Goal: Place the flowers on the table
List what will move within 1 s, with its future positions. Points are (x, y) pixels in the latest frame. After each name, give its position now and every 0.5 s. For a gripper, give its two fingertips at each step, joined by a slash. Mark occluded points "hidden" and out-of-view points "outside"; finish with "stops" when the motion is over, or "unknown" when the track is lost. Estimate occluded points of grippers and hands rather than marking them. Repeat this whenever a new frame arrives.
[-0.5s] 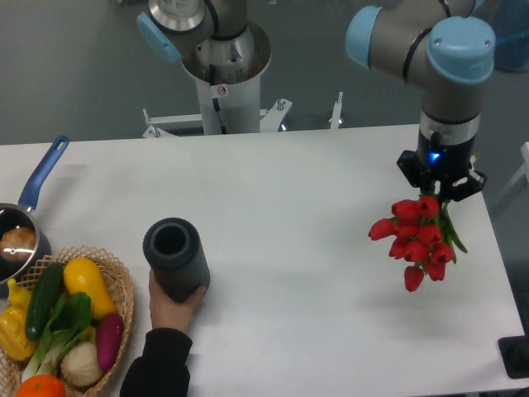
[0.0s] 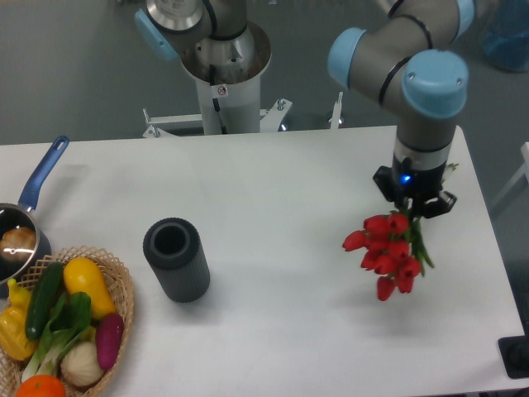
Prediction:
red tulip bouquet: (394, 247) (342, 257) (316, 261)
robot gripper: (406, 214)/(417, 218) (357, 228)/(367, 234) (331, 229)/(356, 247)

